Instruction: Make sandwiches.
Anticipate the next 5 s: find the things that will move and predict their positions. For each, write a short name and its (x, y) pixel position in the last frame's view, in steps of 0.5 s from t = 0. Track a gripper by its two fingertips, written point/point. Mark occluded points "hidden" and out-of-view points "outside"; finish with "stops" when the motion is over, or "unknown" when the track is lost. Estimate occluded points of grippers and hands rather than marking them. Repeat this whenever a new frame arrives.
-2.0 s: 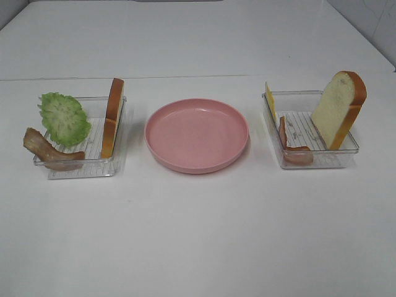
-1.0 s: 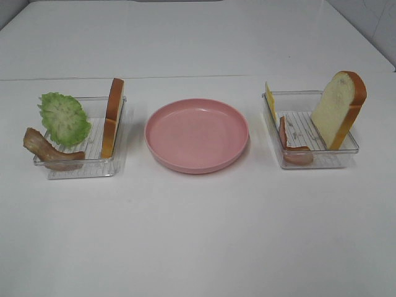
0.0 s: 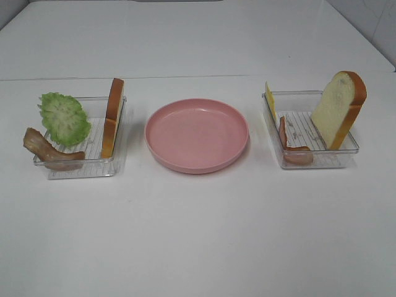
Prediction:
white bread slice: (113, 118) (113, 118) (113, 118) (113, 118) (113, 118) (113, 118) (113, 118) (110, 120) (127, 111) (160, 93) (181, 92)
left black gripper: outside outside outside outside (92, 75)/(129, 75) (100, 89)/(136, 92) (100, 100)/(137, 105) (101, 102)/(125, 108) (115, 93)/(133, 99) (139, 76)/(159, 79) (154, 77)/(179, 75)

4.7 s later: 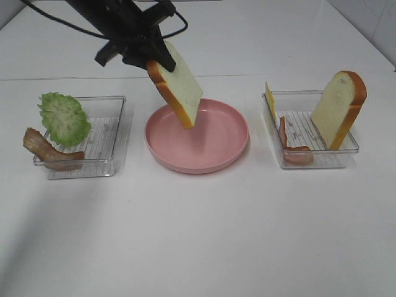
white bread slice: (176, 85) (185, 97) (195, 110) (203, 122) (198, 130) (195, 134) stops
left black gripper: (150, 68)/(172, 70) (158, 84)/(185, 80) (166, 101)/(197, 89) (172, 115)/(208, 98) (163, 102)/(199, 98) (134, 89)/(172, 92) (84, 78)/(125, 79) (35, 67)/(78, 66) (17, 71)/(58, 70) (29, 89)/(61, 90) (41, 106)/(64, 110)

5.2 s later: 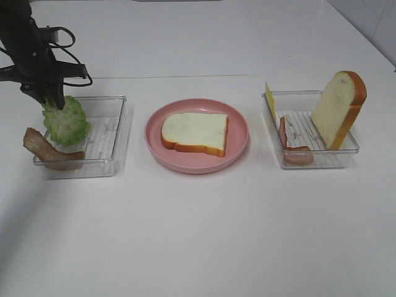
green lettuce leaf: (66, 120) (65, 122) (94, 85) (166, 67) (187, 91) (207, 115) (199, 126) stops
left black gripper: (45, 105)/(61, 109) (51, 106)/(58, 109) (85, 71)/(90, 73) (159, 54)/(164, 55) (179, 77)/(183, 79) (198, 101)/(203, 102) (174, 111)/(196, 108) (139, 80)/(173, 81) (103, 73)/(140, 81) (54, 74)/(96, 80) (11, 117)/(55, 124)

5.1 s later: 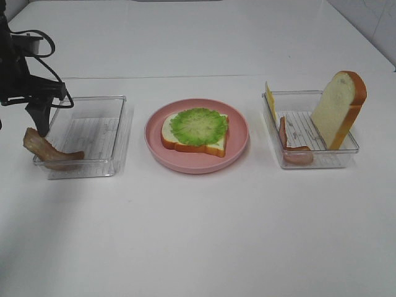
brown bacon strip: (51, 152) (51, 152) (51, 152) (53, 153) (56, 134) (103, 81) (174, 64) (223, 99) (215, 110) (207, 118) (204, 122)
left black gripper: (0, 129)/(43, 136) (11, 134)/(52, 136) (25, 140)/(55, 144) (37, 137)/(48, 141) (48, 118)/(53, 120) (100, 63)/(105, 63) (174, 46)/(178, 44) (222, 83)/(227, 80) (204, 98)/(208, 95) (187, 106)/(195, 103) (160, 105)/(182, 101)

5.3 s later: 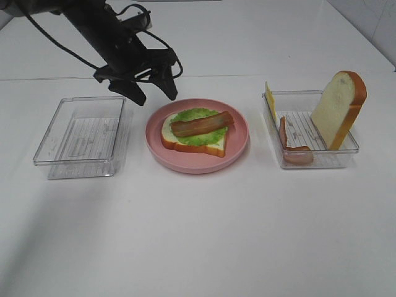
left black gripper: (142, 105)/(173, 100) (94, 37)/(133, 36) (52, 43)/(99, 44) (30, 46)/(81, 48) outside outside outside outside outside outside outside
right black gripper: outside outside outside outside outside outside outside outside outside (316, 93)/(360, 98) (276, 110)/(311, 110)

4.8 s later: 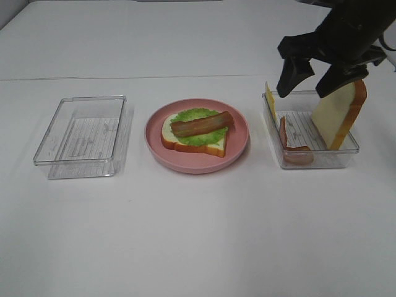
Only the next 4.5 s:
pinkish bacon strip: (292, 147) (292, 147) (293, 147) (291, 137) (260, 102) (207, 73) (179, 75) (177, 97) (189, 111) (201, 119)
right black gripper: (281, 97)/(321, 97) (273, 121)/(303, 121) (277, 129)/(295, 129) (284, 120)/(288, 121) (262, 80)/(267, 83) (214, 46)/(218, 51) (184, 48)/(187, 53) (183, 77)/(186, 81) (203, 99)/(208, 103) (217, 105)/(223, 108)

